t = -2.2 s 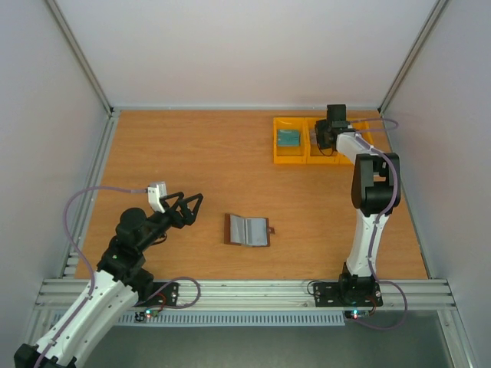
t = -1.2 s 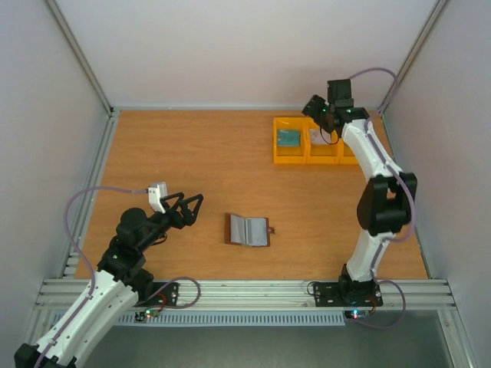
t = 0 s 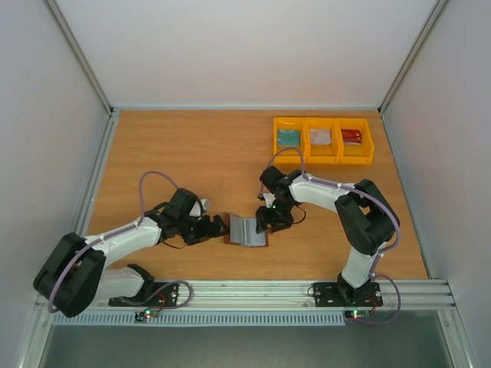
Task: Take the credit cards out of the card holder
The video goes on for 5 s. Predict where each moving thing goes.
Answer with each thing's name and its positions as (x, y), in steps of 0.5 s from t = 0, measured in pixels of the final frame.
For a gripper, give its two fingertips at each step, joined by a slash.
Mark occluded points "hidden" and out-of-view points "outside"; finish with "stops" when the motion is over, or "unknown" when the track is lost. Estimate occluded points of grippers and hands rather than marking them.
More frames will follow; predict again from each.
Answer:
brown card holder: (247, 231) (239, 230) (242, 196) (240, 189) (238, 183) (238, 182) (238, 183) (241, 191) (244, 194) (251, 180) (245, 177)
white card with black stripe: hidden hidden hidden hidden hidden hidden (252, 180) (253, 191) (255, 196) (263, 183) (257, 180)
robot's left gripper: (209, 237)/(229, 231) (226, 228)/(227, 228) (228, 195)/(229, 195) (220, 187)/(221, 188) (221, 187)/(221, 188) (222, 184)/(222, 185) (222, 185)/(222, 186) (224, 197)/(224, 197) (223, 197)/(223, 198) (210, 178)/(217, 195) (216, 188)/(218, 197)
robot's right gripper: (258, 235)/(270, 229) (250, 235)/(259, 229) (259, 203)/(269, 188) (258, 197)/(262, 181) (256, 195)/(260, 178) (240, 205)/(240, 190) (234, 207)/(236, 188) (253, 196)/(255, 172) (262, 216)/(262, 190) (261, 203)/(262, 200) (260, 187)/(261, 185)

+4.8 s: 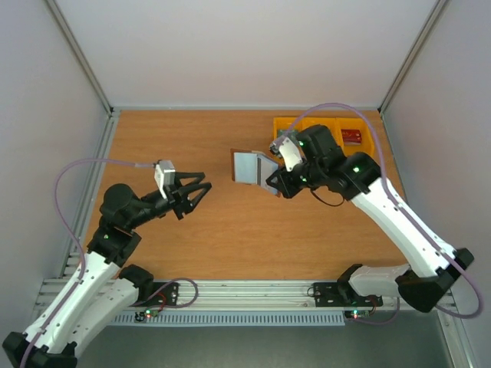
brown card holder: (255, 171) (224, 190) (223, 195) (226, 199) (224, 198) (230, 198) (239, 197) (255, 194) (246, 217) stops
white card with black stripe: (268, 174) (235, 192) (234, 201) (235, 203) (233, 202) (233, 202) (231, 199) (221, 192) stops
white card with black stripe: hidden hidden hidden hidden hidden hidden (249, 199) (261, 195) (250, 217) (255, 222) (255, 222)
robot's left gripper: (204, 175)/(210, 185) (227, 197)/(228, 202) (223, 196)/(223, 204) (224, 203)/(224, 203) (220, 200)/(220, 200) (221, 201)/(221, 201) (220, 199)/(220, 199) (210, 192)/(210, 192) stops
robot's right gripper: (268, 182)/(269, 180) (239, 199)/(239, 197) (239, 209)/(238, 206) (242, 215)/(241, 206) (248, 206)/(248, 204) (255, 203)/(255, 201) (262, 204)/(262, 202) (276, 192)/(276, 192) (258, 222)/(259, 222) (275, 212)/(282, 212) (247, 199)/(250, 178)

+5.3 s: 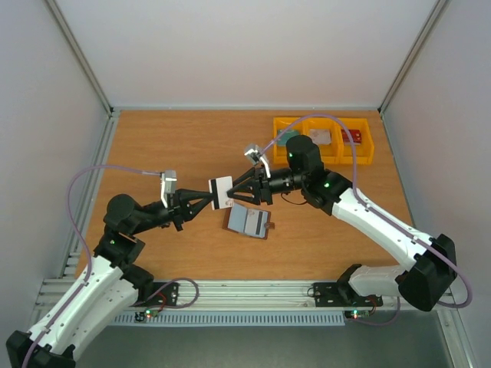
white card with black stripe: (221, 192) (233, 179) hidden hidden hidden hidden hidden (320, 136) stops
robot's left gripper: (212, 194)/(212, 194) (207, 185)/(213, 196) (195, 195)/(210, 201) (190, 193)/(206, 198) (189, 194)/(206, 198) (188, 195)/(206, 198) (188, 194)/(206, 197) (188, 194)/(205, 197) (197, 204)/(214, 202) (211, 218)/(233, 212) (228, 218)/(245, 215)
robot's right gripper: (229, 196)/(228, 187) (240, 177)/(240, 177) (318, 117)/(318, 117) (318, 120)/(318, 120) (323, 129)/(323, 129) (320, 130)/(320, 128) (320, 140)/(318, 128) (324, 130)/(324, 111) (303, 120)/(324, 108) (272, 212)/(287, 207) (265, 221)/(279, 219)

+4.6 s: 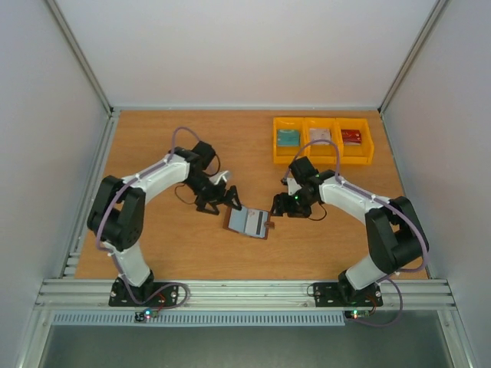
brown card holder: (248, 221) (247, 221) (248, 221) (247, 222) (246, 215) (245, 208) (243, 201) (230, 197) (222, 192) (222, 186) (228, 194)
white card with black stripe: (255, 222) (255, 222) (255, 222) (255, 222) (255, 215) (255, 208) (254, 201) (242, 197) (236, 190) (233, 183) (239, 192)
robot's left gripper: (219, 213)/(240, 209) (231, 223)/(247, 220) (219, 204)/(242, 202) (225, 222)/(243, 218) (245, 223)/(246, 223) (243, 206)/(243, 206) (229, 213)/(230, 213) (215, 214)/(215, 214) (213, 206)/(213, 207) (215, 203)/(215, 204) (216, 212)/(216, 213)
robot's right gripper: (272, 217)/(286, 212) (263, 220)/(276, 218) (262, 220)/(274, 217) (259, 220)/(272, 218) (258, 220)/(270, 218) (264, 212)/(277, 202) (273, 211)/(283, 186) (274, 210)/(279, 182) (263, 228)/(261, 196) (247, 211)/(249, 191) (246, 205)/(246, 181)

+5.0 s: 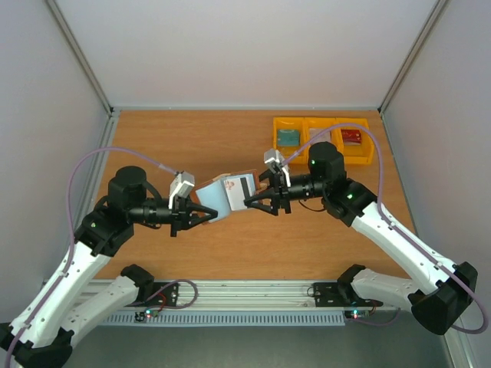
brown card holder: (228, 195) (232, 187) (236, 177) (225, 191) (220, 200) (225, 207) (226, 210) (228, 211) (239, 208) (259, 205) (260, 223)
white card with black stripe: (239, 192) (247, 186) (248, 177) (234, 193) (229, 201) (232, 208) (232, 211) (234, 212) (230, 212) (222, 206) (224, 205)
robot's left gripper: (216, 213)/(216, 213) (197, 192)/(212, 208) (220, 195)/(224, 206) (224, 193)/(227, 199) (225, 203)/(225, 203) (225, 211)/(225, 211) (224, 213)/(224, 213) (224, 214)/(224, 214) (222, 215)/(222, 215) (214, 209)/(214, 209) (216, 208)/(216, 208)
robot's right gripper: (246, 204)/(245, 185) (253, 194)/(254, 192) (253, 185)/(254, 183) (238, 204)/(238, 202) (237, 210)/(237, 208) (237, 212)/(237, 204) (243, 208)/(243, 206) (245, 208)/(245, 206) (258, 203)/(258, 201) (272, 208)/(273, 207) (270, 225)/(275, 225)

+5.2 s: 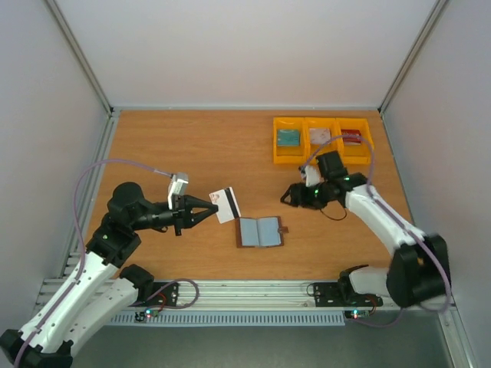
white card with black stripe: (225, 205) (229, 208) (231, 208) hidden hidden hidden hidden hidden (320, 136) stops
robot's left gripper: (217, 207)/(217, 207) (220, 210)/(220, 210) (221, 212)/(221, 212) (196, 197)/(210, 208) (154, 198)/(177, 194) (150, 201)/(173, 194) (152, 201)/(174, 195) (153, 201)/(175, 195) (153, 201)/(175, 195) (142, 171)/(172, 173) (148, 169)/(176, 174)
robot's right gripper: (281, 203)/(293, 199) (250, 213)/(251, 187) (234, 213)/(234, 212) (301, 131)/(301, 131) (330, 119)/(330, 119) (322, 134)/(322, 134) (322, 134)/(321, 130) (323, 144)/(320, 125) (324, 123)/(333, 96) (323, 161)/(351, 148) (324, 187)/(351, 181)

